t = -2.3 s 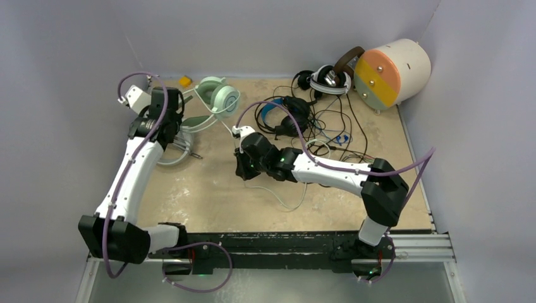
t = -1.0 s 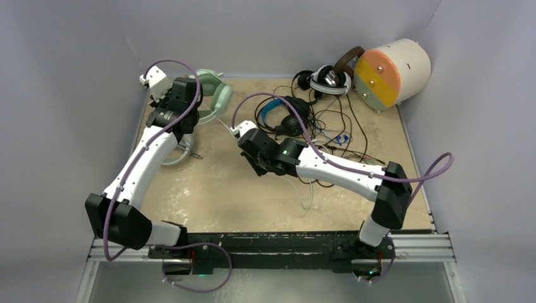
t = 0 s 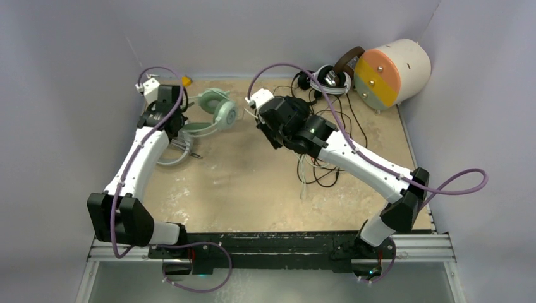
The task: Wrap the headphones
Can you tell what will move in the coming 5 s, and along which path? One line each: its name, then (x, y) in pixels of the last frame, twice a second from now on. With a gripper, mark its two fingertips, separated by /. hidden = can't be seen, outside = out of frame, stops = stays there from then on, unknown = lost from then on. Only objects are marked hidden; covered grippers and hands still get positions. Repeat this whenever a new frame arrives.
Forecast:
mint green headphones: (211, 113) (212, 92) (218, 95) (249, 133) (261, 156) (263, 161) (266, 166) (268, 159) (272, 141) (277, 124) (273, 110)
robot's left gripper: (173, 122)/(174, 121) (177, 99)/(178, 98) (185, 114)/(186, 113) (215, 130)/(217, 130) (227, 137)/(228, 137) (237, 145)/(238, 146) (241, 146)/(243, 147) (234, 132)/(235, 132) (237, 118)/(239, 118) (242, 109)/(243, 109) (242, 95)/(243, 94)
robot's right gripper: (273, 133)/(273, 133) (261, 167)/(261, 167) (263, 138)/(263, 138) (270, 114)/(270, 114) (288, 102)/(288, 102) (291, 113)/(291, 113) (292, 124)/(292, 124) (283, 127)/(284, 127) (278, 124)/(280, 122) (276, 130)/(280, 128) (267, 138)/(271, 135)

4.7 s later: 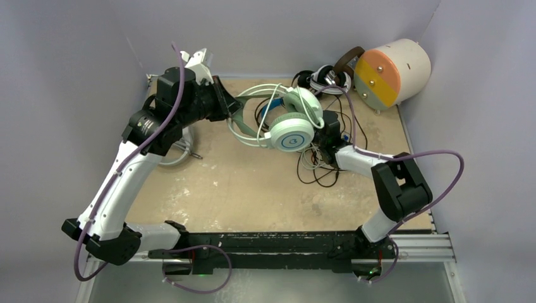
mint green headphones: (279, 120) (271, 104) (262, 89) (252, 87) (250, 109) (256, 132) (258, 148) (259, 157) (260, 165) (260, 170) (263, 164)
robot's left gripper: (241, 104)/(243, 104) (238, 89)/(239, 88) (229, 82)/(230, 81) (217, 89)/(218, 88) (208, 122)/(209, 121) (209, 128)/(211, 128) (219, 134)/(221, 134) (228, 142)/(229, 143) (231, 146)/(232, 147) (233, 148)/(234, 149) (233, 139)/(235, 139)
robot's right gripper: (275, 131)/(279, 128) (261, 148)/(264, 144) (257, 164)/(259, 161) (249, 182)/(250, 179) (249, 163)/(249, 163) (268, 143)/(268, 143) (284, 136)/(284, 136) (286, 132)/(287, 131) (289, 129)/(291, 128) (289, 127)/(291, 126) (282, 133)/(283, 132)

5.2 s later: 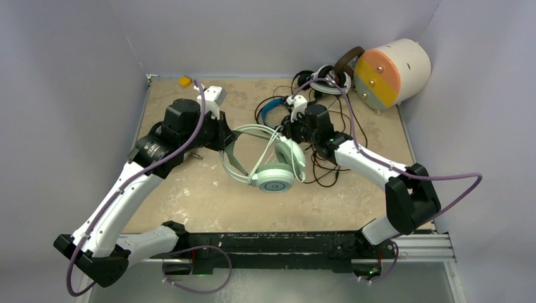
mint green headphones: (265, 161) (274, 148) (276, 132) (276, 124) (274, 122) (273, 122) (272, 117) (263, 104) (254, 100) (244, 105) (243, 122)
robot's left gripper: (236, 136)/(237, 137) (243, 122)/(244, 122) (243, 107)/(244, 107) (240, 100)/(241, 100) (238, 99)/(239, 99) (237, 99)/(238, 99) (236, 98)/(238, 98) (226, 92)/(227, 91) (220, 112)/(221, 111) (206, 114)/(207, 113) (204, 131)/(205, 130)
robot's right gripper: (280, 134)/(281, 133) (271, 139)/(276, 135) (272, 143)/(277, 139) (285, 142)/(294, 133) (289, 132)/(307, 120) (294, 121)/(312, 113) (286, 132)/(291, 129) (262, 159)/(262, 159) (248, 175)/(248, 175) (239, 170)/(239, 169) (237, 154)/(237, 154)

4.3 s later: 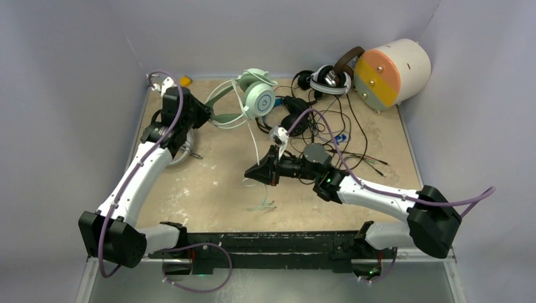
mint green headphones: (245, 99) (243, 116) (242, 134) (245, 136) (247, 140) (247, 154) (250, 158) (253, 159) (255, 160) (256, 153) (257, 136)
robot's left gripper: (210, 110)/(211, 109) (201, 129)/(202, 128) (203, 132)/(204, 131) (211, 128)/(213, 128) (206, 125)/(207, 126) (209, 133)/(210, 134) (213, 136)/(214, 137) (221, 143)/(222, 144) (226, 139)/(228, 140) (224, 135)/(226, 135) (222, 120)/(223, 119)
robot's right gripper: (244, 174)/(244, 174) (236, 161)/(236, 161) (257, 149)/(257, 149) (272, 139)/(272, 139) (270, 136)/(271, 136) (272, 124)/(275, 122) (281, 114)/(284, 112) (283, 111)/(286, 110) (288, 114)/(291, 113) (305, 123)/(310, 122) (290, 151)/(303, 147)

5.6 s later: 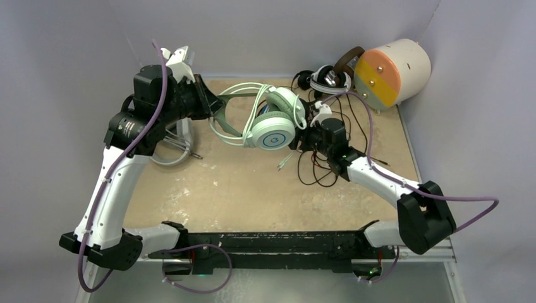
mint green headphones: (261, 118) (264, 106) (264, 91) (249, 90) (244, 112) (249, 142) (258, 156) (264, 164) (269, 167) (270, 163) (267, 162)
robot's left gripper: (224, 102)/(225, 102) (225, 96)/(226, 96) (223, 91)/(224, 91) (211, 100)/(213, 99) (205, 123)/(206, 122) (217, 142)/(218, 142) (225, 150)/(227, 150) (230, 152)/(231, 152) (234, 157)/(236, 157) stops
robot's right gripper: (283, 137)/(296, 136) (285, 137)/(286, 137) (280, 147)/(280, 147) (260, 181)/(260, 181) (262, 172)/(262, 172) (258, 159)/(258, 159) (256, 149)/(256, 149) (252, 147)/(253, 147) (248, 144)/(252, 143) (253, 140)/(257, 139) (258, 183)/(263, 172)

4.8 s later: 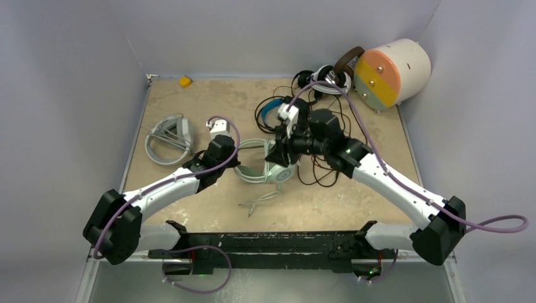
mint green headphones: (267, 162) (266, 162) (266, 162) (266, 163) (268, 164) (271, 163) (273, 151) (271, 158) (270, 165) (270, 168) (270, 170)
robot's left gripper: (235, 154)/(236, 154) (235, 156)/(236, 156) (235, 153)/(236, 153) (234, 154)/(235, 154) (236, 157)/(238, 157) (240, 160)/(241, 160) (242, 151)/(243, 150) (239, 163)/(240, 163) stops
robot's right gripper: (265, 158)/(269, 151) (261, 195)/(267, 177) (263, 203)/(266, 185) (267, 204)/(269, 189) (260, 195)/(260, 195) (254, 200)/(254, 200) (250, 200)/(250, 200) (250, 185)/(250, 185) (252, 163)/(252, 163) (257, 165)/(257, 165) (256, 167)/(256, 167)

